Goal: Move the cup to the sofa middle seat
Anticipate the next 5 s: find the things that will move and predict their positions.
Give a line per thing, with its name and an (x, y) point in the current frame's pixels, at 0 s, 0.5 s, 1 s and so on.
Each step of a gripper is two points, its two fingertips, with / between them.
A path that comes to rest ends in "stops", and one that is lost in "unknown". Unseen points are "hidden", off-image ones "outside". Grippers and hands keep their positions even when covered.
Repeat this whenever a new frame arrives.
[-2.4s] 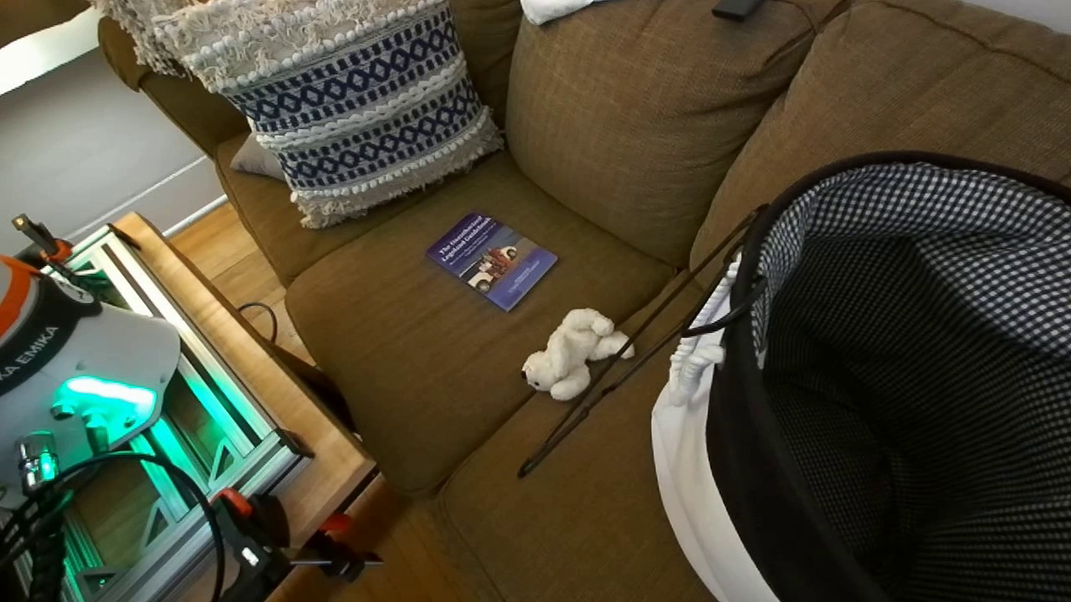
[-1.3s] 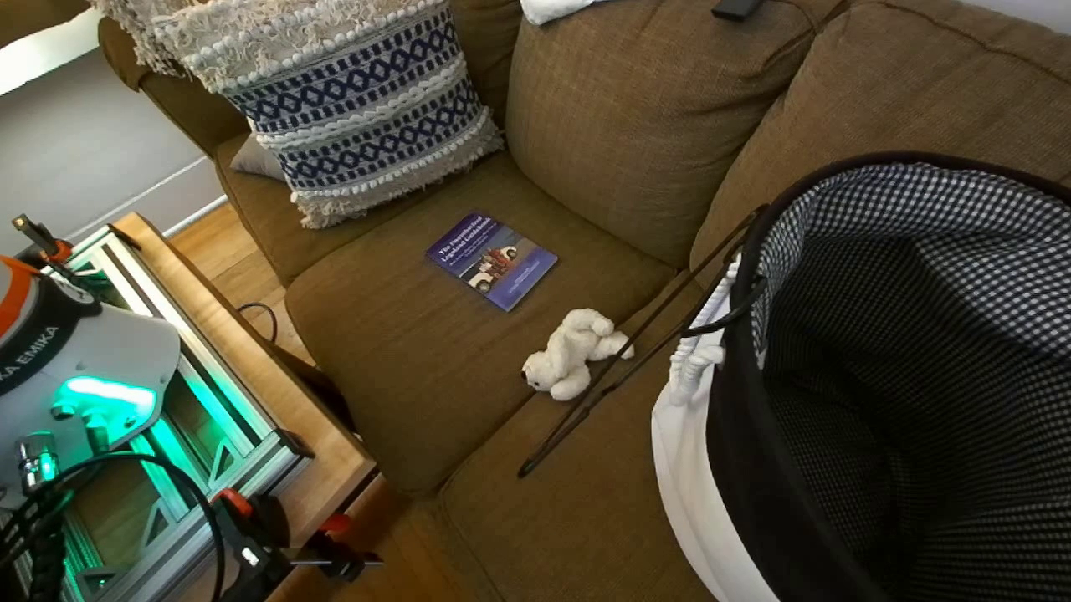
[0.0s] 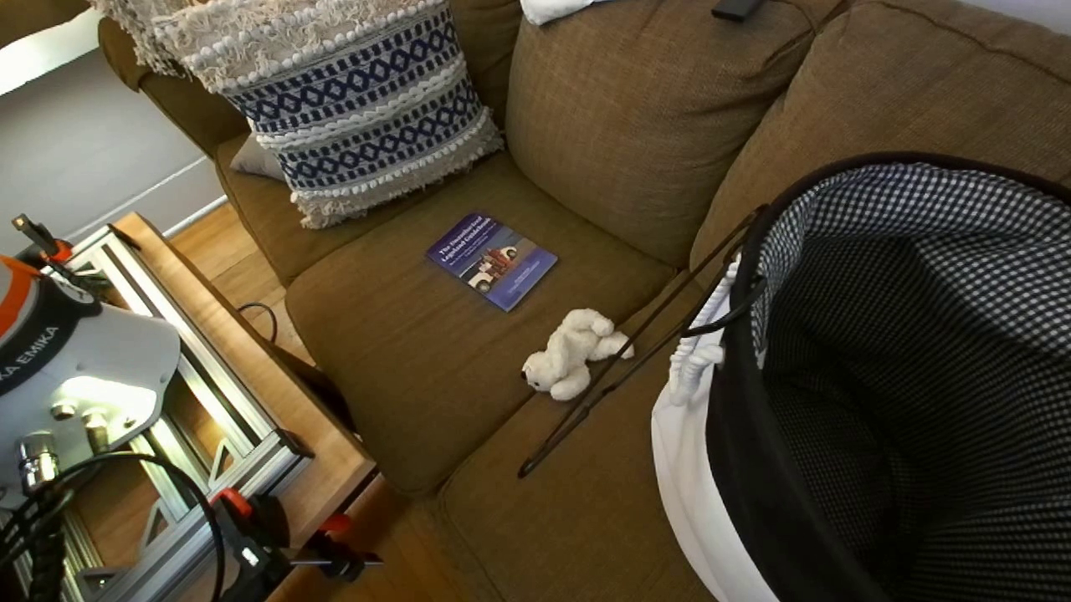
gripper: outside outside outside outside outside outside outside outside outside (600, 29)/(585, 15) (599, 27)/(585, 12)

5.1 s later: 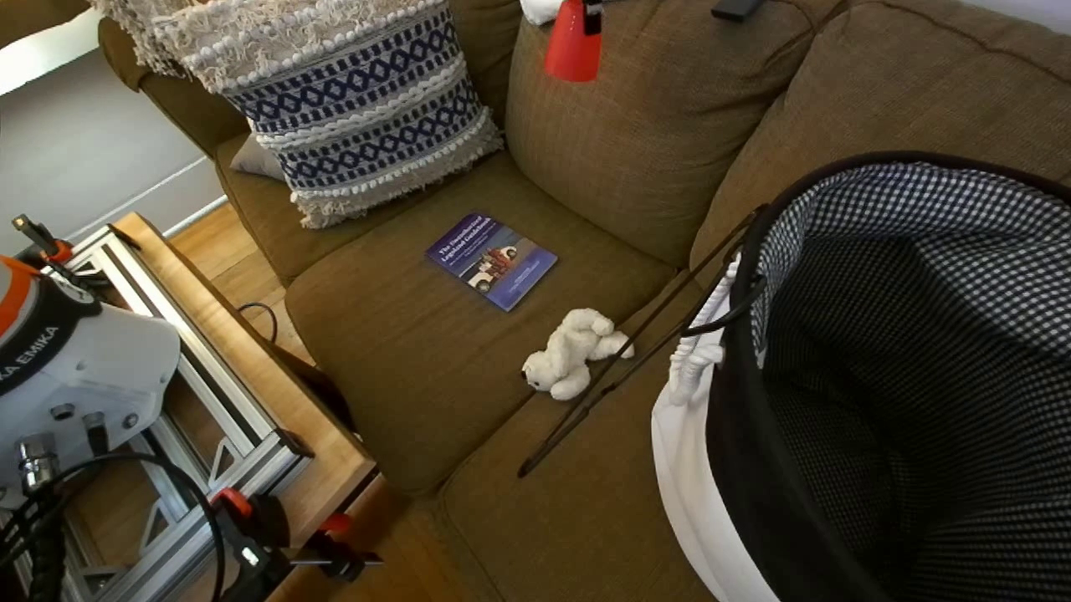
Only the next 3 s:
red cup: (574, 42) (536, 117) (475, 135) (467, 138) (477, 169) (492, 183) (500, 191)
gripper: (596, 36)/(583, 21) (555, 116)/(541, 101) (494, 129)/(474, 113) (486, 131)/(465, 116) (495, 163)/(473, 149) (502, 179)/(480, 168) (519, 180)/(498, 169)

